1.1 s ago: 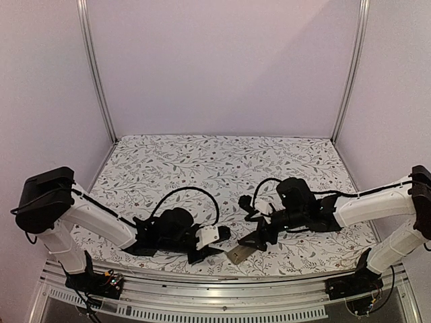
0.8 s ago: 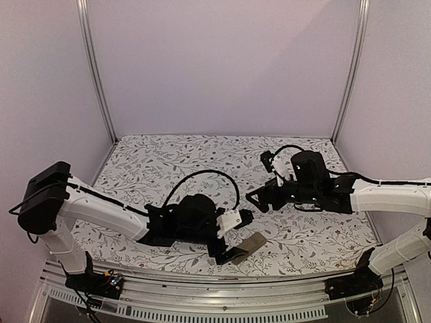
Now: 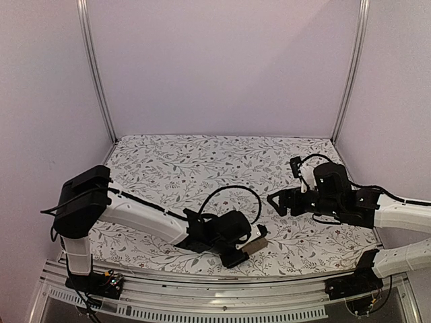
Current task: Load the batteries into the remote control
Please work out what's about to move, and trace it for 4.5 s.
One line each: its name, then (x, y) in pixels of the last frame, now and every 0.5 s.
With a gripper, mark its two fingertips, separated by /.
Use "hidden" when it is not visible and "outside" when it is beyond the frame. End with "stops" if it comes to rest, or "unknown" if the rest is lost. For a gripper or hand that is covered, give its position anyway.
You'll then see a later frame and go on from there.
white remote control: (249, 249) (244, 243) (249, 215) (260, 174) (262, 176) (266, 174) (290, 182) (310, 210) (313, 212) (313, 212)
robot's left gripper: (239, 243)/(246, 259) (234, 245)/(240, 257) (241, 193)/(250, 208) (249, 174)/(257, 192) (252, 176)/(259, 196) (225, 159)/(246, 195) (202, 160)/(226, 190) (200, 165)/(223, 194) (193, 163)/(218, 190) (175, 145)/(201, 159)
robot's right gripper: (268, 198)/(289, 193) (266, 200)/(286, 194) (277, 179)/(284, 157) (263, 195)/(259, 163) (260, 186)/(257, 167) (258, 150)/(263, 142) (287, 183)/(300, 181) (305, 207)/(318, 206) (304, 209)/(321, 207) (293, 187)/(316, 186)

